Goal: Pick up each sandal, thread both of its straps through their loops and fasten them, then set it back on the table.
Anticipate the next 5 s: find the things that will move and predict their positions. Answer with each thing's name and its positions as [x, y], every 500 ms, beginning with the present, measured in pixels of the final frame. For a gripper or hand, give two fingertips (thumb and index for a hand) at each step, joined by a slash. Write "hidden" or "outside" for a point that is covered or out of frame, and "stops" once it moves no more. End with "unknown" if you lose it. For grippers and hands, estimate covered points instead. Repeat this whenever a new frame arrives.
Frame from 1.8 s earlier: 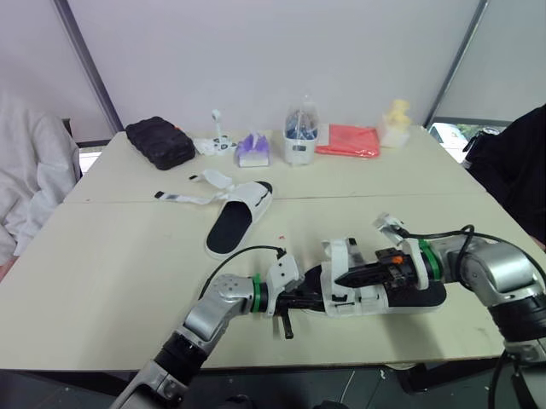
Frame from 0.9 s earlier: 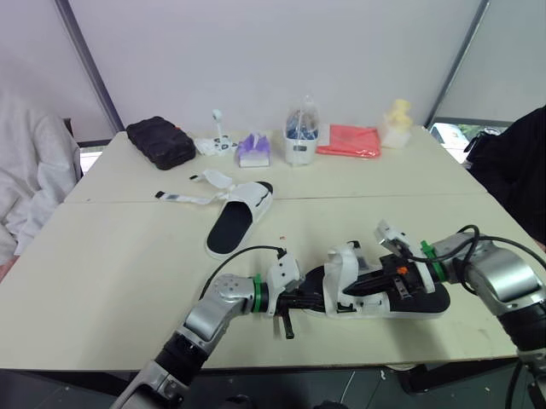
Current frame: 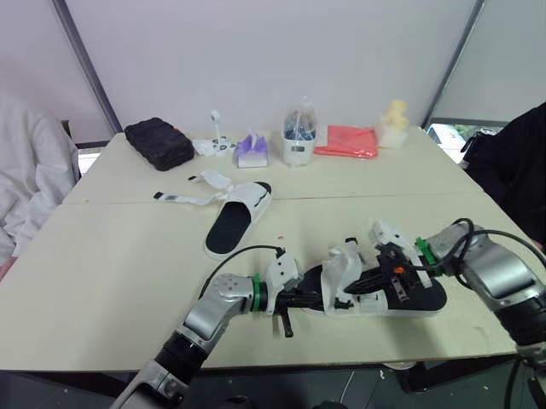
white sandal with black insole: [373, 289] [376, 291] [379, 294] [379, 294] [380, 294] [380, 294] [378, 291] [375, 287] [369, 279] [371, 281] [372, 282]
right gripper: [343, 291]/[346, 288] [346, 296]/[348, 293] [351, 300]/[352, 297] [355, 302]/[356, 295] [376, 285]/[375, 265] [357, 319]/[361, 302] [346, 330]/[354, 316] [342, 327]/[351, 315] [342, 314]/[350, 305] [349, 322]/[353, 317] [350, 353]/[356, 343]
hand of person in black on the left: outside outside outside outside outside outside outside outside [508, 211]/[504, 215] [529, 231]/[516, 226] [529, 230]/[518, 228]

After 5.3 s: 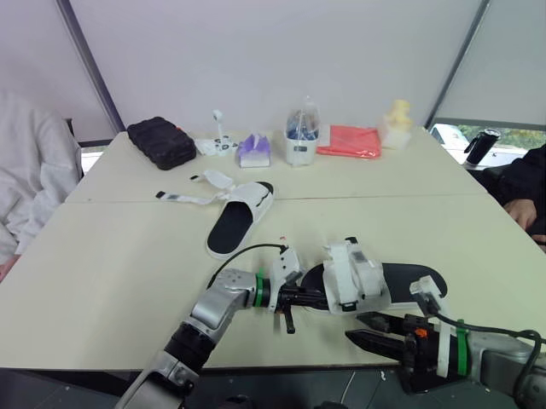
white sandal with black insole: [372, 282] [372, 282] [365, 274] [364, 274] [366, 277] [368, 279] [368, 279] [367, 279] [364, 280] [360, 284] [357, 282]
white sandal with black insole: [237, 216] [237, 216] [237, 216] [237, 216] [237, 216] [237, 216] [237, 216] [236, 216] [233, 217] [226, 220] [224, 220]
right gripper: [345, 333]/[356, 316] [341, 322]/[354, 308] [346, 302]/[350, 297] [356, 327]/[358, 324] [369, 363]/[372, 360] [363, 329]/[367, 325] [349, 269]/[352, 266] [356, 250]/[359, 259] [372, 263]/[376, 288] [367, 306]/[370, 330] [336, 328]/[345, 354]
hand of person in black on the left: [530, 227]/[522, 230] [531, 228]/[525, 233] [531, 230]/[525, 234] [533, 230]/[527, 234] [534, 229]/[528, 234] [532, 229]/[526, 233] [534, 229]/[528, 234] [532, 228]/[526, 233] [527, 226]/[520, 230] [514, 220]/[507, 223] [509, 216]/[502, 221]
hand of person in black on the right: [532, 237]/[539, 245] [538, 239]/[543, 248] outside outside outside outside outside outside [536, 236]/[540, 248] [520, 228]/[526, 243] [514, 227]/[522, 240]

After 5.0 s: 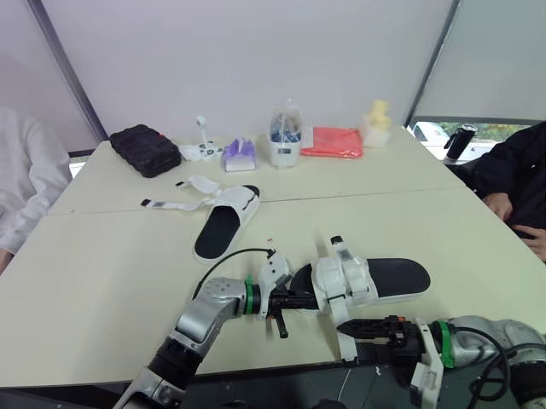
white sandal with black insole: [357, 282] [360, 283] [366, 284] [369, 284] stops
white sandal with black insole: [224, 220] [226, 220] [232, 218] stops
black smartphone: hidden hidden hidden hidden hidden [462, 133] [509, 139] [520, 160] [525, 170] [527, 171] [520, 167]
left gripper: [328, 300]/[328, 305] [330, 299]/[329, 304] [334, 298]/[333, 304] [335, 298]/[334, 303] [336, 298]/[335, 303] [342, 298]/[341, 303] [342, 298]/[341, 303] [342, 298]/[341, 303] [342, 296]/[341, 301] [342, 296]/[341, 301] [334, 291]/[334, 297]
right gripper: [336, 328]/[345, 354] [337, 322]/[341, 329] [327, 277]/[331, 285] [321, 261]/[333, 240] [314, 253]/[328, 224] [311, 245]/[321, 229] [316, 261]/[325, 246] [318, 249]/[323, 241] [329, 251]/[332, 247] [337, 237]/[339, 234] [381, 238]/[383, 235]
hand of person in black on the left: [509, 216]/[502, 221] [511, 206]/[500, 214] [469, 172]/[457, 169] outside [461, 164]/[450, 160] [472, 141]/[464, 148] [514, 139]/[500, 141] [524, 159]/[508, 158] [528, 168]/[512, 165] [529, 169]/[513, 166] [523, 164]/[507, 163]
hand of person in black on the right: [514, 227]/[522, 240] [517, 229]/[525, 242] [519, 230]/[528, 243] [521, 232]/[532, 245] [522, 232]/[532, 245] [531, 235]/[540, 246] [531, 235]/[540, 246] [531, 235]/[540, 246] [531, 235]/[540, 246] [532, 236]/[540, 246] [527, 233]/[537, 245]

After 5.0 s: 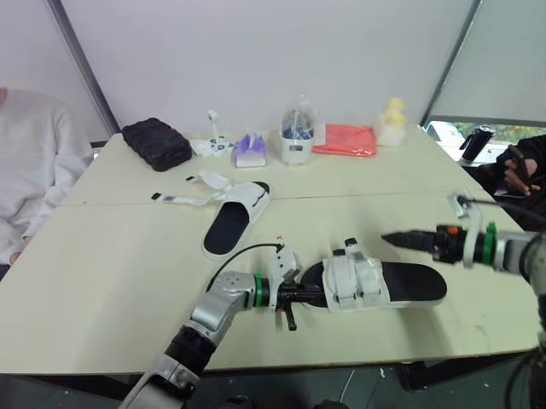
white sandal with black insole: [371, 283] [367, 282] [367, 282] [380, 246] [391, 216] [394, 217] stops
white sandal with black insole: [235, 216] [231, 216] [231, 216] [227, 216] [224, 216] [225, 216] [229, 215] [228, 213] [251, 256] [270, 276] [273, 268]
black smartphone: [520, 167] [514, 164] [514, 164] [508, 159] [504, 156] [507, 157] [510, 161] stops
left gripper: [334, 291]/[334, 297] [295, 280]/[294, 283] [289, 289]/[288, 291] [289, 278]/[288, 281] [280, 261]/[279, 263] [250, 219]/[249, 224] [239, 187]/[238, 197] [241, 187]/[241, 193] [270, 236]/[269, 241] [292, 260]/[291, 264] [280, 246]/[282, 262]
right gripper: [381, 238]/[383, 235] [376, 271]/[378, 267] [353, 271]/[356, 276] [373, 226]/[374, 231] [388, 192]/[389, 196] [368, 202]/[372, 203] [325, 212]/[328, 211] [325, 211]/[328, 210] [343, 221]/[353, 220] [350, 232]/[365, 230] [342, 253]/[357, 243]
hand of person in black on the left: [523, 164]/[507, 163] [517, 160]/[501, 159] [517, 161]/[501, 160] [511, 156]/[495, 155] [507, 153]/[491, 152] [510, 155]/[494, 153] [514, 159]/[498, 158] stops
hand of person in black on the right: [527, 233]/[537, 245] [522, 229]/[533, 242] [522, 229]/[533, 242] [517, 224]/[528, 237] [513, 221]/[524, 233] [516, 223]/[527, 235] [520, 228]/[531, 239] stops

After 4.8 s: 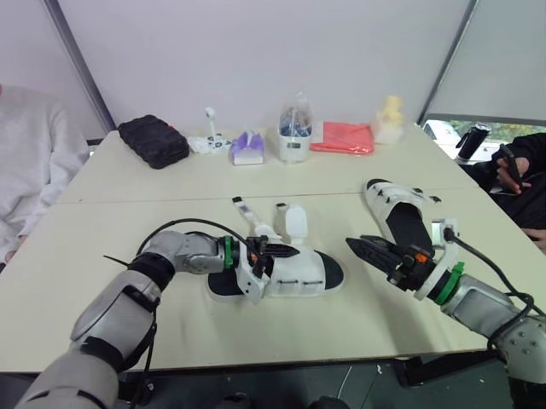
white sandal with black insole: [276, 267] [269, 269] stops
black smartphone: [512, 165] [500, 160] [502, 161] [504, 162] [497, 160] [496, 159] [496, 159] [496, 159] [496, 159] [496, 159] [498, 163]
left gripper: [299, 251]/[298, 254] [250, 239]/[258, 274] [250, 234]/[255, 254] [250, 228]/[251, 233] [255, 208]/[254, 211] [249, 204]/[248, 208] [242, 206]/[242, 209] [250, 207]/[250, 210] [259, 208]/[258, 211] [275, 198]/[274, 202] [278, 220]/[278, 224]
right gripper: [346, 239]/[361, 236] [337, 273]/[352, 252] [323, 276]/[331, 267] [308, 279]/[310, 282] [299, 282]/[300, 287] [297, 282]/[298, 288] [296, 283]/[297, 288] [296, 283]/[296, 288] [295, 284]/[296, 289] [296, 283]/[297, 288] [299, 277]/[300, 282]
hand of person in black on the left: [515, 162]/[498, 161] [503, 158]/[488, 155] [505, 158]/[490, 156] [507, 158]/[492, 157] [501, 156]/[485, 156] stops
hand of person in black on the right: [522, 230]/[533, 242] [512, 223]/[523, 236] [513, 224]/[525, 237] [515, 225]/[526, 238] [509, 222]/[520, 234] stops

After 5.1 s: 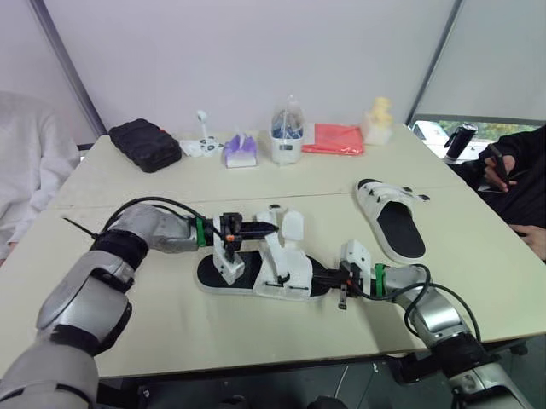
white sandal with black insole: [392, 218] [391, 218] [389, 217] [385, 217] [379, 216] [383, 220] [383, 220] [383, 220] [381, 219] stops
black smartphone: [499, 164] [498, 164] [495, 164] [489, 163] [479, 161] [485, 169] [485, 169] [485, 169] [483, 168] stops
left gripper: [278, 227]/[278, 230] [271, 226]/[271, 235] [244, 194]/[243, 208] [217, 159]/[216, 165] [202, 136]/[202, 143] [242, 250]/[247, 262] [259, 292]/[265, 311] [281, 292]/[285, 305] [280, 273]/[280, 276] [271, 253]/[271, 256] [269, 259]/[268, 262]
right gripper: [299, 275]/[300, 280] [299, 270]/[300, 276] [298, 268]/[299, 273] [295, 268]/[296, 273] [290, 268]/[291, 273] stops
hand of person in black on the left: [502, 160]/[486, 160] [500, 160]/[485, 160] [497, 160]/[482, 161] [492, 159]/[476, 160] [482, 158]/[467, 158] [488, 167]/[473, 165] [488, 165]/[473, 165] [487, 165]/[473, 164] [486, 164]/[471, 164] stops
hand of person in black on the right: [509, 226]/[520, 238] [508, 225]/[519, 237] [505, 224]/[516, 236] [500, 223]/[511, 235] [491, 220]/[502, 231] [498, 228]/[509, 239] [498, 227]/[509, 239] [497, 226]/[508, 238] [495, 225]/[506, 237] stops

